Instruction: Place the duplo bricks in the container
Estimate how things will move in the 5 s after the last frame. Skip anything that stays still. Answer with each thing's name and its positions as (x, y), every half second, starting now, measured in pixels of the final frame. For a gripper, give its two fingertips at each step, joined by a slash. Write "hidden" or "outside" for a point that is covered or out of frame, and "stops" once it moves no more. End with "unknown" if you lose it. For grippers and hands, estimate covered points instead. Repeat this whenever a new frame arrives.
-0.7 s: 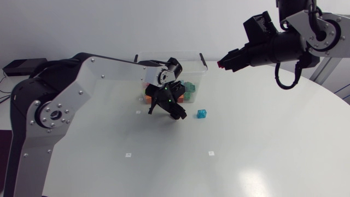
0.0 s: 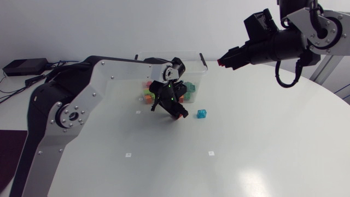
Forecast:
red duplo brick: (221, 62) (203, 72) (185, 82) (177, 89) stops
red duplo brick: (178, 116) (168, 97) (158, 78) (156, 47) (157, 64) (160, 71) (163, 79) (164, 83) stops
translucent blue duplo brick: (201, 114) (201, 114) (201, 114) (201, 114) (201, 114) (201, 114) (201, 114) (201, 103) (199, 78) (189, 77) (179, 84)
robot's left gripper: (172, 116)/(177, 120) (160, 118)/(165, 122) (150, 82)/(157, 86) (149, 52)/(156, 55) (149, 54)/(161, 59) (130, 44)/(149, 53) (110, 47)/(133, 58) (87, 55)/(113, 66) (70, 66)/(99, 77) (62, 78)/(92, 88) (49, 81)/(82, 91)
robot's right gripper: (218, 64)/(226, 61) (202, 60)/(209, 59) (180, 64)/(192, 60) (187, 69)/(205, 63) (195, 94)/(214, 89) (192, 115)/(209, 110) (196, 116)/(207, 113) (201, 115)/(208, 113) (195, 80)/(203, 79) (182, 52)/(190, 51) (171, 60)/(187, 57)

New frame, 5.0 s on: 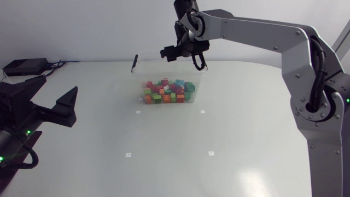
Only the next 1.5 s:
translucent blue duplo brick: (179, 84) (170, 90) (163, 94) (163, 94)
robot's left gripper: (49, 81)/(82, 91) (36, 87)/(72, 96) (34, 92)/(70, 100) (35, 97)/(71, 105)
robot's right gripper: (171, 60)/(187, 57) (189, 41)/(213, 36) (251, 46)/(282, 43) (287, 77)/(325, 74)

